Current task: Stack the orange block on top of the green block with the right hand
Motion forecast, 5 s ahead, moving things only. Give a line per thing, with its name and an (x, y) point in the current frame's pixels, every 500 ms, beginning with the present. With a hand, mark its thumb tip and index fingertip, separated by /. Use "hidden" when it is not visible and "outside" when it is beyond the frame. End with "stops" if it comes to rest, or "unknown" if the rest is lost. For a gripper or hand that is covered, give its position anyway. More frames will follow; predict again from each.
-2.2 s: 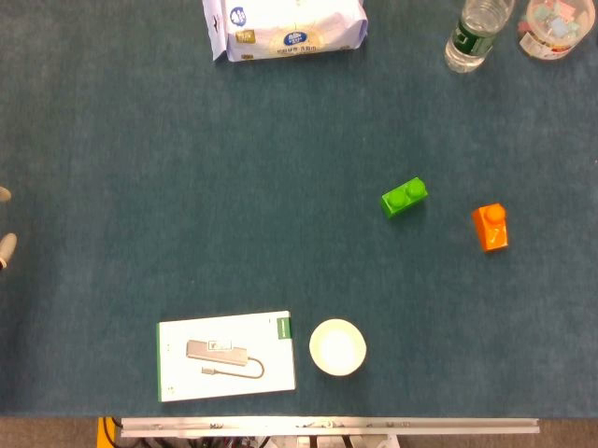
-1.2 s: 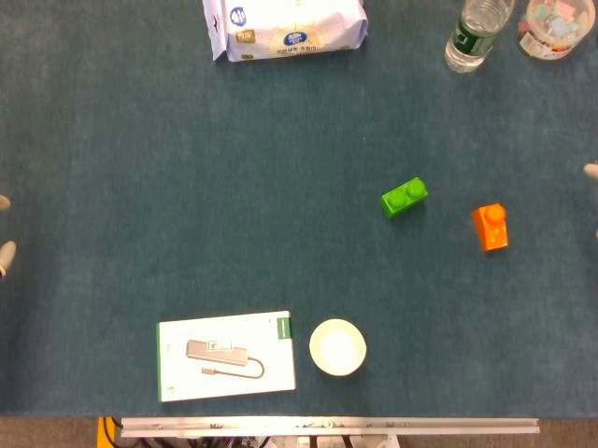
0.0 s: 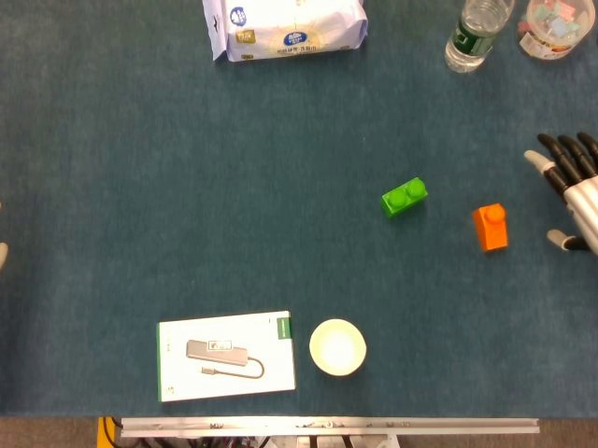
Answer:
orange block: (491, 227) (491, 227) (488, 228) (477, 233) (475, 232) (475, 232) (475, 232) (475, 232) (473, 233) (466, 233) (440, 215)
right robot hand: (550, 234)/(527, 154) (528, 233)/(503, 153) (507, 234)/(480, 155) (484, 249)/(454, 172) (477, 253)/(448, 186) (489, 242)/(466, 190) (490, 238)/(471, 197) (488, 239)/(471, 206) (490, 238)/(476, 209) (481, 239)/(471, 212) (457, 221)/(446, 192)

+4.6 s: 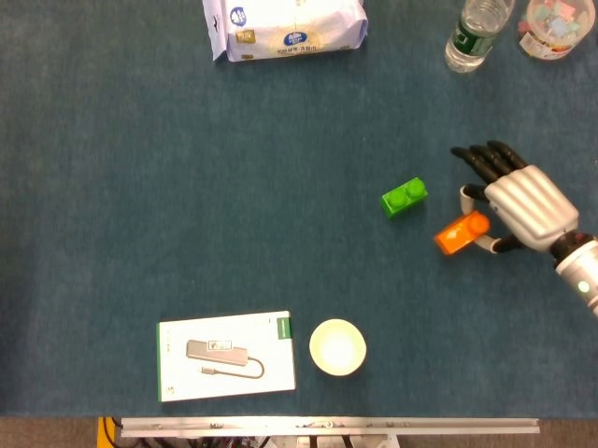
orange block: (462, 232) (435, 210) (420, 178) (419, 176) (419, 183) (416, 188) (411, 189) stops
right robot hand: (477, 239)/(468, 211) (452, 217)/(440, 188) (436, 185)/(427, 156) (434, 184)/(425, 155) (434, 189)/(425, 162) (431, 193)/(422, 166) (426, 195)/(417, 168) (426, 193)/(417, 167) (426, 196)/(417, 169) (426, 197)/(415, 170) (434, 202)/(409, 154)

